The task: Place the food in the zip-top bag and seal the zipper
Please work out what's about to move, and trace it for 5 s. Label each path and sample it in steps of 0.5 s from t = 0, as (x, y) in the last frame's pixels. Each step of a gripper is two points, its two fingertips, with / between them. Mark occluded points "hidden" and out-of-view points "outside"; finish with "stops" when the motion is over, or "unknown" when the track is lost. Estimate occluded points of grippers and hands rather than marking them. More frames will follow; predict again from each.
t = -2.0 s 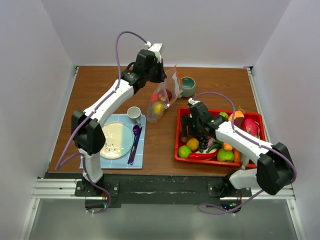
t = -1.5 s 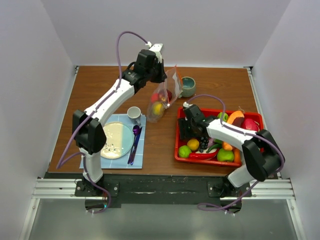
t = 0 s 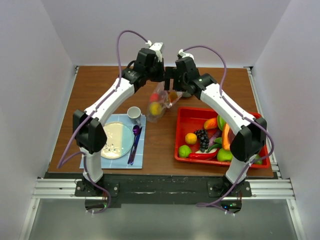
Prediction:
brown kiwi: (173, 95) (172, 97) (171, 98) (171, 98) (171, 99) (170, 101) (166, 105) (162, 109) stops
orange: (190, 139) (190, 139) (190, 139) (190, 139) (189, 125) (184, 104) (178, 101) (173, 98) (171, 102) stops
robot's right gripper: (166, 86)/(183, 86) (185, 111)/(202, 112) (185, 131)/(200, 132) (185, 136)/(198, 137) (187, 132)/(196, 132) (178, 86)/(189, 86) (172, 82)/(189, 83) (193, 119)/(211, 120) (193, 135)/(210, 135) (193, 140)/(207, 140) (195, 136)/(200, 136)

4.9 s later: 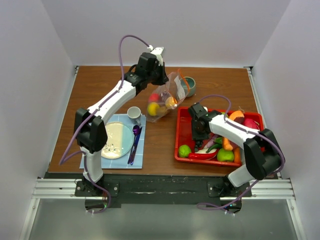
dark grape bunch: (198, 140) (196, 116) (186, 88) (178, 92) (175, 94) stops
bumpy green fruit: (185, 151) (185, 151) (185, 151) (185, 151) (185, 151) (185, 151) (185, 151) (185, 151) (185, 151) (185, 151) (187, 140)
robot's right gripper: (196, 140)/(201, 139) (194, 113)/(199, 113) (183, 84)/(188, 84) (167, 85)/(177, 85) (172, 79)/(188, 79) (183, 130)/(197, 127) (178, 148)/(190, 143) (177, 149)/(188, 145) (182, 150)/(193, 146) (181, 154)/(192, 150) (183, 145)/(194, 142)

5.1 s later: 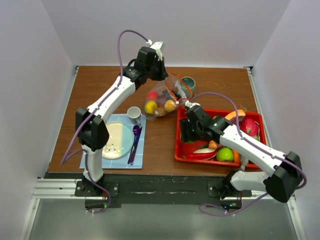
bumpy green fruit: (188, 137) hidden (176, 92) (160, 95) (157, 95) stops
red chili pepper: (201, 155) (201, 155) (201, 155) (201, 155) (201, 155) (201, 155) (200, 156) (196, 153) (197, 129) (187, 103) (174, 91)
orange and maroon meat slab: (226, 130) (222, 130) (222, 130) (222, 130) (222, 130) (222, 130) (222, 129) (218, 128) stops
robot's right gripper: (183, 139)/(193, 136) (181, 102)/(193, 102) (172, 88)/(185, 89) (176, 88)/(193, 89) (195, 129)/(212, 131) (199, 148)/(216, 155) (197, 151)/(210, 158) (200, 149)/(202, 150) (200, 128)/(202, 129) (196, 85)/(199, 86) (181, 78)/(184, 78)

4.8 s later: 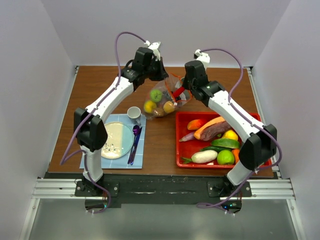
dark grape bunch: (175, 96) (175, 97) (175, 96) (174, 94) (174, 91) (172, 90) (170, 91) stops
red chili pepper: (181, 90) (167, 95) (162, 101) (161, 101) (162, 96) (163, 96) (162, 99) stops
robot's left gripper: (168, 76)/(168, 76) (168, 75)/(168, 75) (166, 73)/(166, 73) (166, 73)/(166, 73) (167, 71)/(167, 71) (169, 70)/(169, 70) (168, 76)/(169, 76) (153, 77)/(163, 79) (147, 103)/(154, 107) (152, 109)/(159, 113) (156, 109)/(163, 115)
robot's right gripper: (186, 80)/(188, 81) (172, 81)/(176, 82) (166, 81)/(181, 82) (185, 90)/(197, 92) (185, 99)/(186, 99) (175, 77)/(175, 77) (172, 86)/(172, 86) stops

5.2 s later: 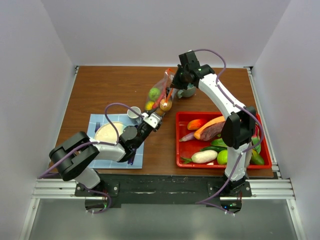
robot's left gripper: (158, 107)/(165, 112) (163, 105)/(166, 108) (162, 104)/(166, 107) (161, 103)/(165, 106) (161, 104)/(166, 108) (162, 102)/(167, 106) (161, 103)/(166, 106) (160, 102)/(165, 106) (158, 102)/(164, 106) (159, 104)/(161, 105) (158, 105)/(158, 105)

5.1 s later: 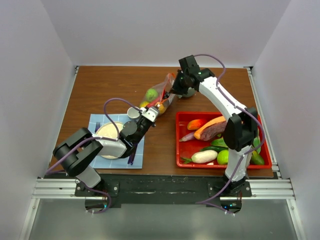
dark grape bunch: (166, 95) (167, 96) hidden hidden hidden hidden (163, 100) (162, 99) stops
bumpy green fruit: (151, 95) (152, 95) (153, 96) (154, 96) (154, 96) (152, 95) (150, 95) (148, 95) (147, 96) (147, 98) (146, 100)
red chili pepper: (154, 102) (155, 102) (156, 103) (157, 103) (157, 103) (155, 103) (152, 103) (150, 104) (150, 104) (150, 106) (150, 107)
robot's left gripper: (159, 105)/(159, 105) (159, 106)/(159, 106) (161, 106)/(161, 106) (162, 108)/(162, 108) (162, 108)/(162, 108) (159, 107)/(159, 107) (154, 105)/(154, 105) (151, 104)/(151, 104) (149, 104)/(149, 104) stops
robot's right gripper: (170, 92)/(171, 92) (170, 88)/(175, 90) (160, 105)/(165, 108) (161, 108)/(163, 109) (164, 107)/(164, 107) (163, 99)/(164, 100) (162, 90)/(162, 90) (163, 80)/(163, 80) (165, 72)/(165, 72) (165, 68)/(165, 68) (165, 66)/(165, 66)

